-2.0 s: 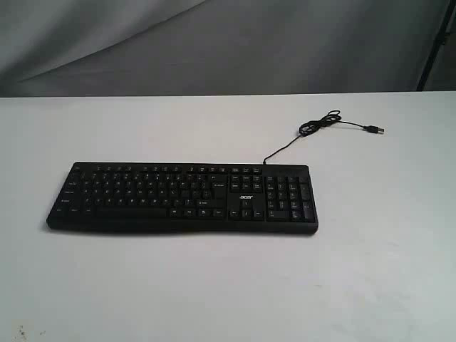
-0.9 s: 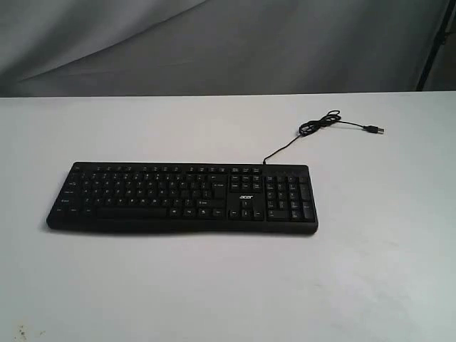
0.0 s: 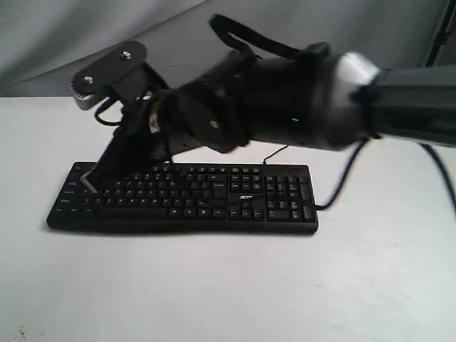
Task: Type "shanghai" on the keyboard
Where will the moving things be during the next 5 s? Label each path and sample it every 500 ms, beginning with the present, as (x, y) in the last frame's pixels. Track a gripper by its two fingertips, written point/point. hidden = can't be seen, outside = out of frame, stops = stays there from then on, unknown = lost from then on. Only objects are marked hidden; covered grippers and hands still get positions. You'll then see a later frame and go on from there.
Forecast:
robot's right gripper: (121, 149)/(121, 149) (86, 170)/(86, 170) (79, 179)/(79, 179) (85, 183)/(85, 183) (87, 185)/(87, 185) (92, 183)/(92, 183) (92, 184)/(92, 184) (90, 189)/(90, 189) (96, 180)/(96, 180) (126, 186)/(126, 186) (133, 183)/(133, 183)

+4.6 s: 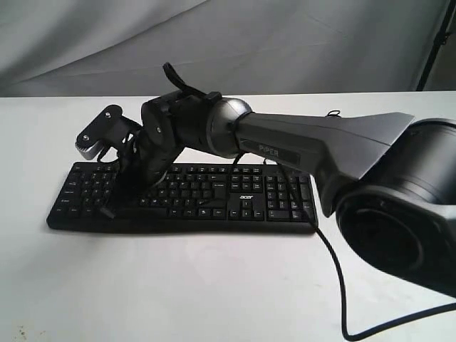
robot's right gripper: (129, 187)/(129, 187) (133, 183)/(133, 183) (134, 183)/(134, 183) (135, 189)/(135, 189) (135, 190)/(135, 190) (136, 190)/(136, 190) (102, 170)/(102, 170) (76, 187)/(76, 187) (71, 185)/(71, 185) (78, 186)/(78, 186) (80, 185)/(80, 185)

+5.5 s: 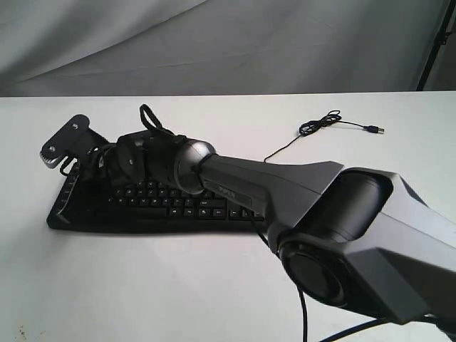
robot's right gripper: (80, 185)/(80, 185) (82, 190)/(82, 190) (84, 175)/(84, 175) (135, 193)/(135, 193) (135, 198)/(135, 198) (141, 191)/(141, 191) (140, 199)/(140, 199) (129, 183)/(129, 183) (122, 188)/(122, 188) stops

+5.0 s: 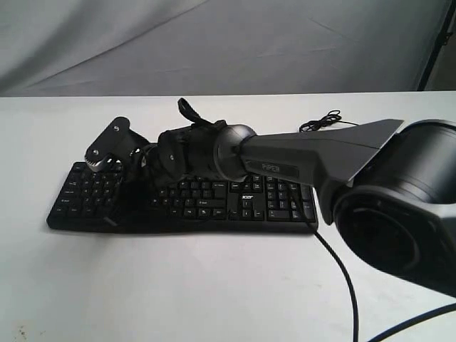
robot's right gripper: (125, 189)/(125, 189) (124, 187)/(124, 187) (134, 185)/(134, 185) (138, 188)/(138, 188) (137, 186)/(137, 186) (135, 189)/(135, 189) (95, 163)/(95, 163) (75, 176)/(75, 176) (77, 183)/(77, 183) (75, 188)/(75, 188) (77, 189)/(77, 189)

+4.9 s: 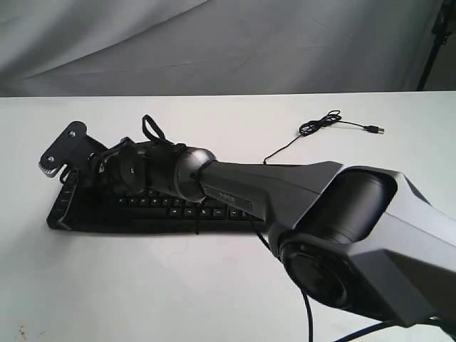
robot's right gripper: (76, 187)/(76, 187) (79, 191)/(79, 191) (76, 184)/(76, 184) (154, 170)/(154, 170) (157, 179)/(157, 179) (158, 178)/(158, 178) (158, 179)/(158, 179) (160, 182)/(160, 182) (179, 139)/(179, 139) (292, 200)/(292, 200) (303, 179)/(303, 179)

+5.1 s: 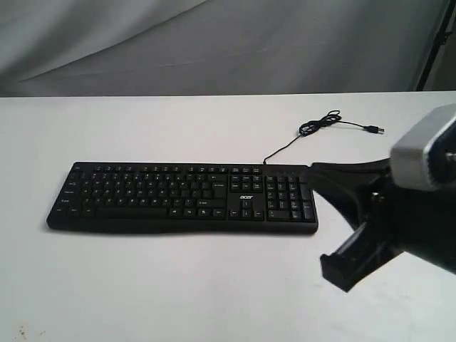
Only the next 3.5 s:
robot's right gripper: (315, 169)/(315, 169) outside outside outside outside stops

